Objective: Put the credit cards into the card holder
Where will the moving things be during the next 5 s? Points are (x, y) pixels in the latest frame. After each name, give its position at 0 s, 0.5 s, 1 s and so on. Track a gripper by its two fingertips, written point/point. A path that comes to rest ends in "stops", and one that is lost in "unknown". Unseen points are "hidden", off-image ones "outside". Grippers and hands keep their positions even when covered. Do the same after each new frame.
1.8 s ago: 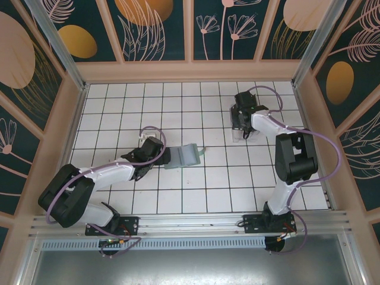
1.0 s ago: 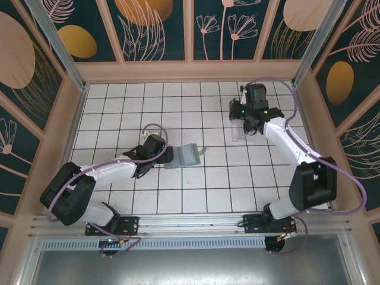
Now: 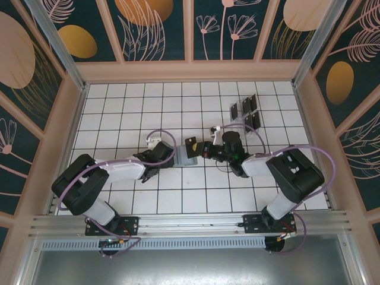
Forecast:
black credit card: (192, 147) (188, 153) (185, 157) (183, 157) (183, 157) (182, 157) (180, 155) (185, 152) (184, 149) stops
robot's right gripper: (194, 146)/(194, 146) (189, 153)/(189, 153) (187, 157)/(187, 157) (185, 155)/(185, 155) (185, 156)/(185, 156) (184, 156)/(184, 156) (183, 153)/(183, 153) (187, 151)/(187, 151) (186, 148)/(186, 148) stops

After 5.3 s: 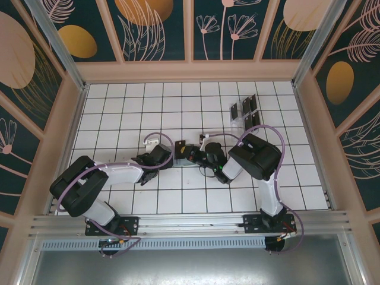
black credit card: (180, 150) (180, 153) (180, 154) (180, 154) (179, 154) (176, 155) (175, 155) (175, 156) (174, 156) (170, 157) (170, 157)
robot's left gripper: (146, 158)/(166, 156) (146, 158)/(166, 156) (146, 158)/(166, 156) (146, 158)/(166, 156) (146, 158)/(166, 156) (144, 157)/(164, 155) (141, 160)/(161, 156) (139, 162)/(159, 158) (139, 161)/(159, 157) (138, 157)/(158, 154) (133, 153)/(153, 148)
robot's right gripper: (183, 149)/(183, 149) (183, 152)/(183, 152) (183, 153)/(183, 153) (182, 154)/(182, 154) (179, 154)/(179, 154) (173, 149)/(179, 151) (176, 149)/(183, 150) (176, 150)/(184, 150) (172, 153)/(179, 153) (168, 154)/(176, 154) (172, 150)/(180, 150)

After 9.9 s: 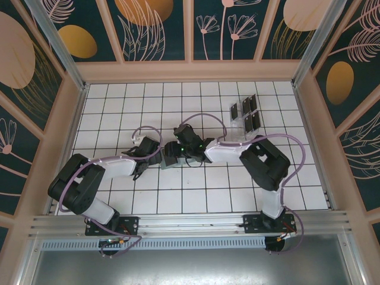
green card holder: (178, 156) (178, 156) (178, 156) (178, 156) (178, 155) (182, 154) (185, 154) (188, 153) stops
robot's left gripper: (135, 157)/(155, 153) (139, 145)/(159, 141) (152, 144)/(170, 141) (157, 150)/(174, 147) (159, 150)/(176, 148) (166, 144)/(181, 142) (187, 143)/(201, 142) (189, 149)/(203, 146) (185, 133)/(201, 131) (160, 136)/(179, 133) (160, 150)/(178, 150)
robot's right gripper: (167, 150)/(175, 149) (195, 137)/(204, 138) (199, 145)/(203, 145) (201, 147)/(201, 147) (200, 148)/(200, 148) (199, 147)/(199, 147) (201, 145)/(205, 146) (214, 147)/(219, 149) (193, 150)/(197, 151) (190, 149)/(191, 149) (194, 148)/(195, 148)

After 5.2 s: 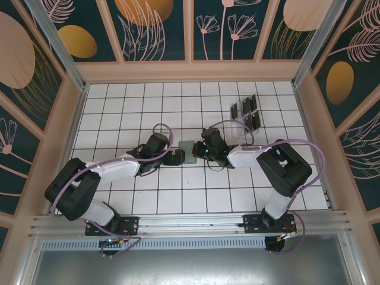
robot's right gripper: (195, 149)/(196, 149) (194, 148)/(195, 148) (193, 147)/(196, 148) (197, 139)/(203, 140) (200, 143)/(204, 144) (202, 146)/(206, 146) (203, 146)/(205, 146) (203, 146)/(205, 147) (203, 146)/(203, 146) (196, 145)/(196, 145) (190, 147)/(190, 147)

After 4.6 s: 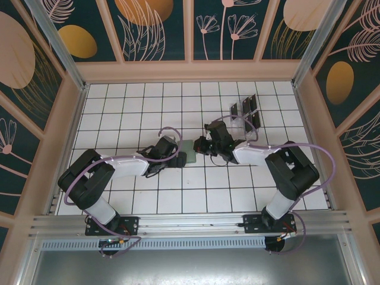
robot's left gripper: (163, 155)/(182, 157) (163, 155)/(182, 157) (163, 155)/(182, 157) (163, 155)/(182, 157) (163, 155)/(182, 157) (163, 155)/(182, 157) (156, 136)/(176, 135) (153, 140)/(172, 139) (154, 144)/(173, 143) (148, 138)/(167, 136) (130, 104)/(152, 100)
robot's right gripper: (195, 146)/(195, 146) (189, 147)/(189, 147) (187, 149)/(187, 149) (187, 149)/(187, 149) (187, 146)/(187, 146) (184, 147)/(184, 147) (184, 147)/(184, 147) (184, 147)/(184, 147) (181, 146)/(181, 146) (176, 140)/(183, 141) (186, 108)/(201, 110)

